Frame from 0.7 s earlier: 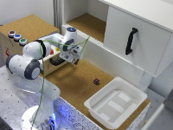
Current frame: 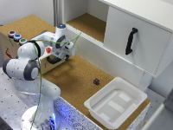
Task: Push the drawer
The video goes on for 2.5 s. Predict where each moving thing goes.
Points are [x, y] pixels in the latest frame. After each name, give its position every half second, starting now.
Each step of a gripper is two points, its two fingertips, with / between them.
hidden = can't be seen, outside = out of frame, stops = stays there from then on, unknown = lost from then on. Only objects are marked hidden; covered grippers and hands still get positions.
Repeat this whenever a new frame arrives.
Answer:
wooden drawer with black handle: [50, 56] [46, 53] [41, 50] [40, 49] stops
red block: [48, 50] [44, 48] hidden hidden hidden hidden
gripper: [65, 55]/[65, 55] [59, 52]/[59, 52] [55, 49]/[55, 49] [57, 48]/[57, 48] [63, 50]/[59, 48] [75, 53]/[68, 50]

